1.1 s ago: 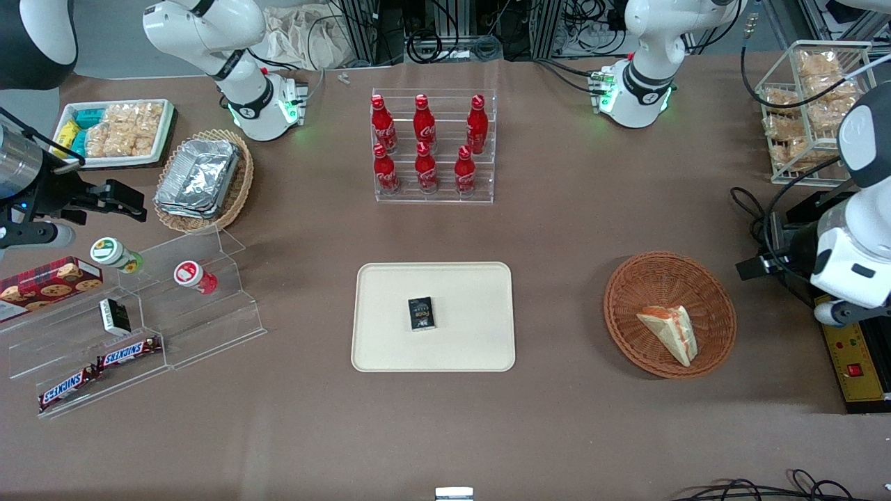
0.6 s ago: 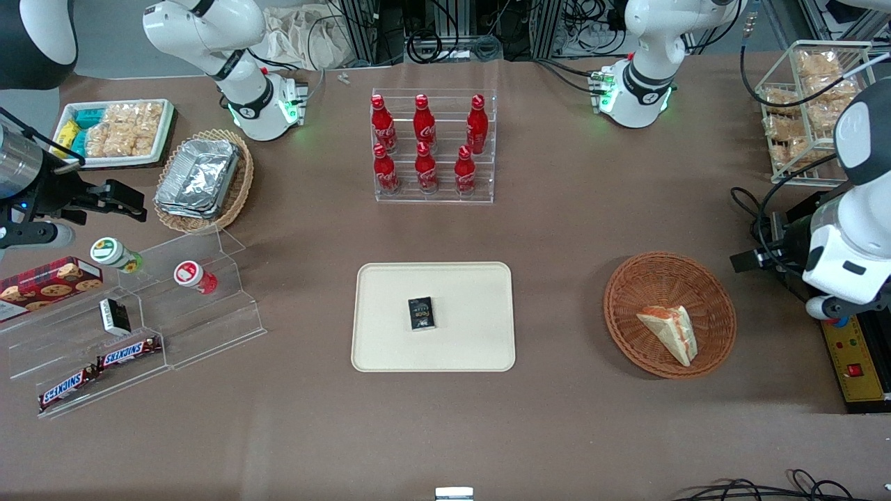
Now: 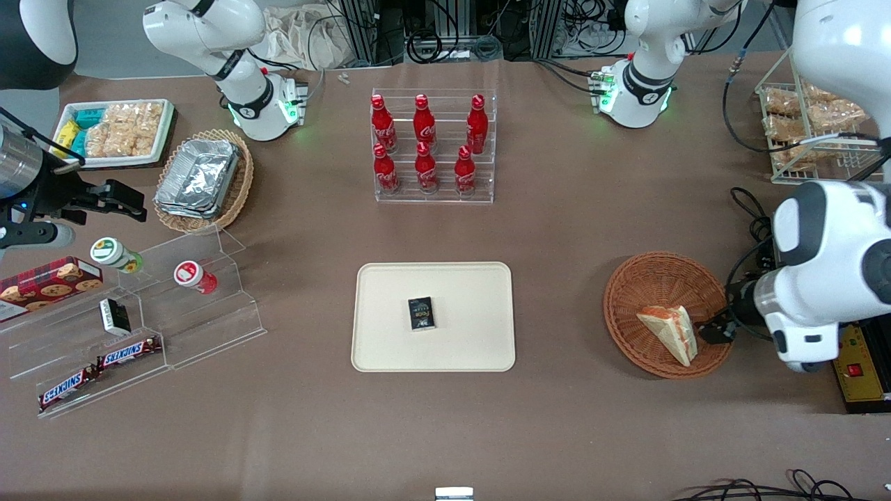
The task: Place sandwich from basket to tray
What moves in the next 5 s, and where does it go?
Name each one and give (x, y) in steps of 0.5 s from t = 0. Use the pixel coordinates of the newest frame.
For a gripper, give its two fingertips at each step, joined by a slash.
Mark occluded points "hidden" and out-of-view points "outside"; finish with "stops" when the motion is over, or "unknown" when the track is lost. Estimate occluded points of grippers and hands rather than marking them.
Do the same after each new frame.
wrapped triangular sandwich: (671, 333) (671, 333) (672, 333) (674, 335) (676, 318) (624, 280) hidden hidden (480, 324) stops
gripper: (710, 334)/(736, 299) (682, 345)/(705, 312) (669, 338)/(691, 307) (672, 336)/(684, 319) (697, 316)/(705, 307) (614, 274)/(622, 270) (486, 286)/(494, 285) (482, 293)/(489, 291) (480, 316)/(493, 314) (486, 322)/(526, 314) (589, 283)/(638, 267)

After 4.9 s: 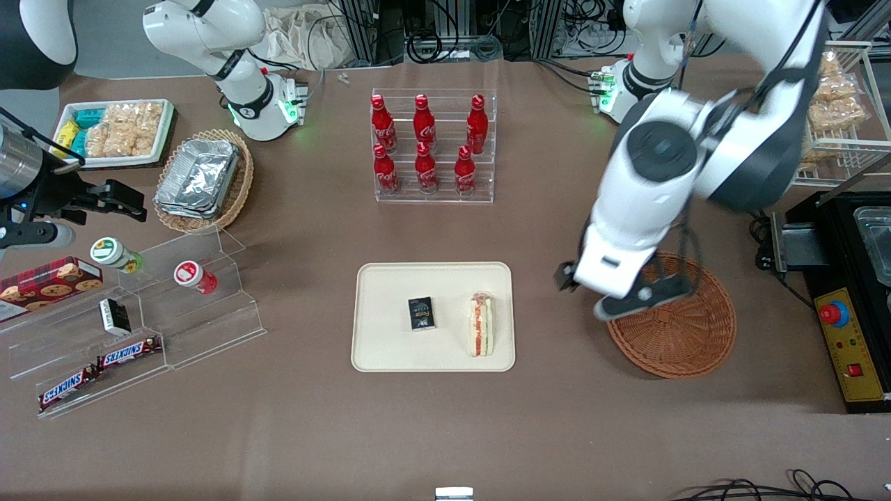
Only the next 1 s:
gripper: (574, 297)/(622, 281) (681, 249)/(727, 226) (740, 237)/(790, 220)

